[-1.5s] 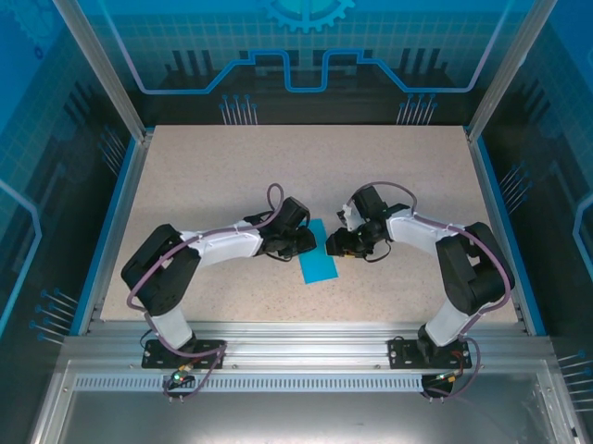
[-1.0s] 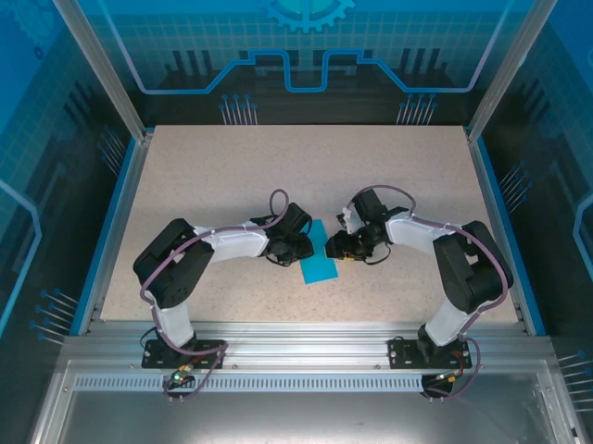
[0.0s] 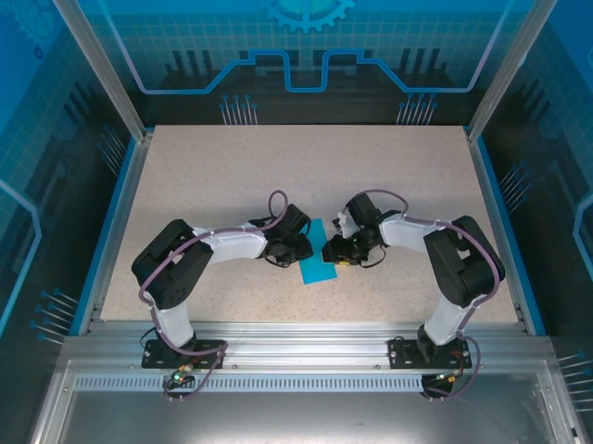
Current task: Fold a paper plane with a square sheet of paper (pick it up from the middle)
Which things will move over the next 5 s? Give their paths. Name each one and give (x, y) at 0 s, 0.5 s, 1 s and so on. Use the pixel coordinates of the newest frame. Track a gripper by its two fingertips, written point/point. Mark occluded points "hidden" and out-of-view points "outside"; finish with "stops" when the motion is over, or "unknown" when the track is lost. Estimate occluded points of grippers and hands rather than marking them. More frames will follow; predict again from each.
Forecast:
robot's left gripper: (300, 256)/(307, 254) (300, 256)/(307, 254) (301, 256)/(308, 255) (301, 257)/(308, 256) (307, 261)/(325, 264) (311, 272)/(332, 284) (310, 264)/(324, 273) (315, 266)/(315, 266) (308, 267)/(309, 268) (310, 266)/(311, 267) (305, 262)/(306, 262)
robot's right gripper: (324, 261)/(334, 262) (324, 265)/(333, 266) (323, 260)/(331, 262) (321, 250)/(326, 252) (323, 252)/(325, 252) (322, 250)/(323, 251) (322, 250)/(323, 251) (322, 250)/(324, 251) (323, 245)/(329, 247) (313, 234)/(316, 234) (315, 240)/(318, 240)

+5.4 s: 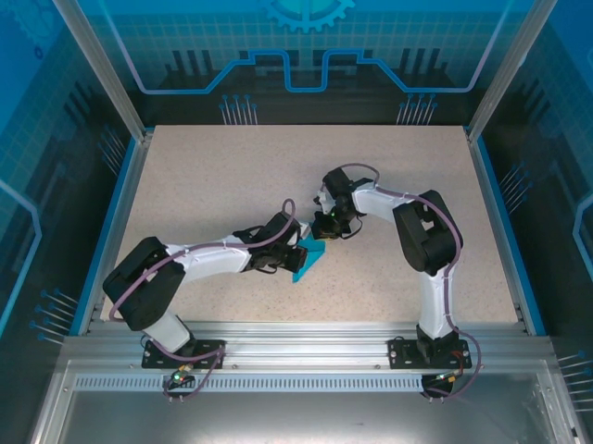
robot's right gripper: (315, 240)/(317, 240) (315, 240)/(318, 240) (315, 240)/(318, 240) (314, 240)/(318, 240) (314, 240)/(318, 240) (314, 240)/(318, 240) (314, 240)/(317, 240) (313, 240)/(317, 240) (320, 232)/(323, 233) (306, 253)/(308, 253) (307, 260)/(309, 261)

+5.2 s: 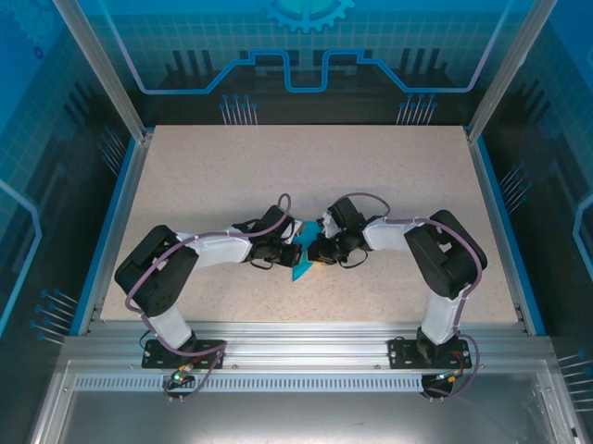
robot's right gripper: (308, 260)/(310, 260) (313, 254)/(316, 255) (316, 253)/(319, 253) (317, 250)/(319, 251) (320, 246)/(322, 247) (321, 240)/(324, 241) (307, 258)/(310, 258) (309, 259)/(311, 260) (305, 263)/(308, 264) (304, 263)/(307, 264) (298, 265)/(300, 266)

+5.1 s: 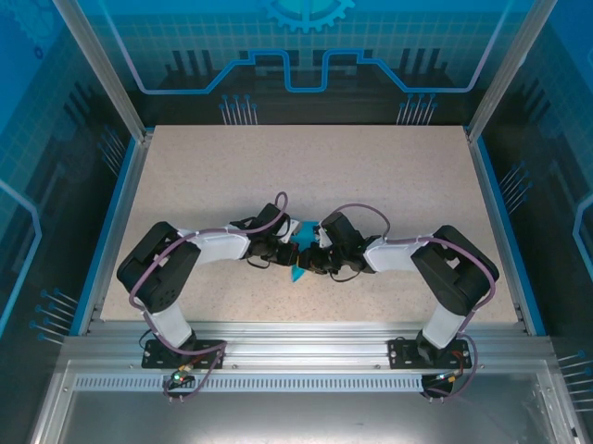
robot's left gripper: (295, 259)/(296, 259) (297, 259)/(298, 260) (299, 259)/(300, 259) (299, 259)/(300, 259) (299, 259)/(300, 259) (298, 259)/(300, 259) (298, 259)/(300, 260) (294, 241)/(307, 245) (291, 246)/(298, 247) (304, 261)/(309, 262) (301, 261)/(303, 261)
robot's right gripper: (298, 265)/(301, 266) (302, 266)/(304, 267) (303, 266)/(306, 267) (300, 274)/(302, 275) (294, 275)/(297, 276) (296, 276)/(298, 277) (292, 279)/(295, 280) (326, 243)/(331, 245) (307, 247)/(310, 248) (314, 252)/(317, 253) (314, 252)/(317, 253)

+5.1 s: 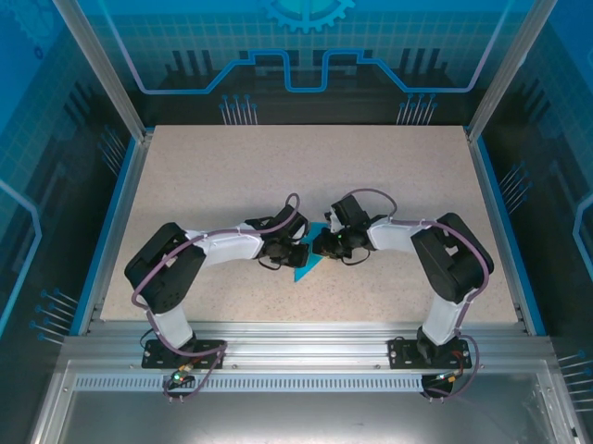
robot's left gripper: (301, 261)/(303, 261) (300, 263)/(302, 263) (301, 263)/(302, 263) (302, 263)/(302, 263) (300, 263)/(301, 263) (301, 276)/(303, 276) stops
robot's right gripper: (314, 252)/(317, 253) (309, 255)/(312, 256) (311, 261)/(314, 261) (310, 262)/(311, 262) (309, 264)/(310, 264) (309, 263)/(310, 264) (303, 262)/(305, 262) (303, 265)/(305, 266) (312, 259)/(313, 259) (325, 246)/(326, 246) (312, 246)/(314, 247)

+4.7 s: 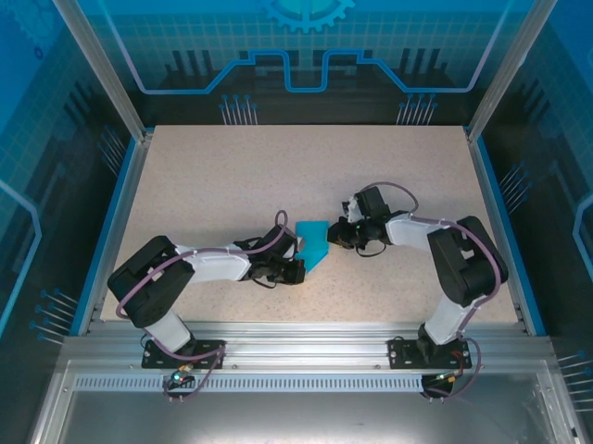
robot's left gripper: (301, 278)/(301, 278) (301, 278)/(302, 278) (296, 280)/(297, 281) (296, 280)/(297, 280) (296, 281)/(297, 281) (297, 280)/(297, 280) (292, 281)/(296, 281) (299, 258)/(302, 259) (293, 261)/(295, 261) stops
robot's right gripper: (327, 240)/(328, 241) (311, 259)/(313, 259) (312, 260)/(314, 261) (301, 265)/(303, 265) (301, 270)/(303, 270) (317, 254)/(318, 255) (329, 240)/(334, 242) (325, 240)/(336, 244) (318, 252)/(330, 256) (314, 249)/(323, 252) (311, 250)/(319, 252)

